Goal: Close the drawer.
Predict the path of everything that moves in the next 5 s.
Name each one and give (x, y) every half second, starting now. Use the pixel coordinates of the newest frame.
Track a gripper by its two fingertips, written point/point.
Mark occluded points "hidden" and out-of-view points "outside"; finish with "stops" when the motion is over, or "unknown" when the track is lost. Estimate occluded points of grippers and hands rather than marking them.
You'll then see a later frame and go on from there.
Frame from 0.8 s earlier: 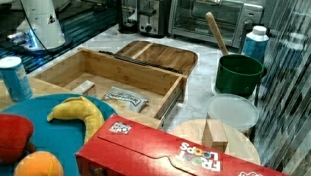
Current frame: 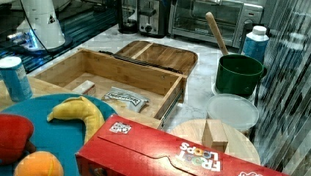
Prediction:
wooden drawer with black handle: (113, 88) (113, 88) (113, 88) (113, 88) (113, 88) (113, 88) (110, 90) (97, 103) (84, 115) (71, 128) (68, 130)
black robot gripper: outside outside outside (163, 20)/(166, 20) (157, 38)/(160, 38) (151, 57)/(154, 57) (140, 65)/(143, 66) (130, 77)/(134, 77) (120, 88)/(124, 89) (110, 99)/(115, 100) (107, 102)/(112, 103)

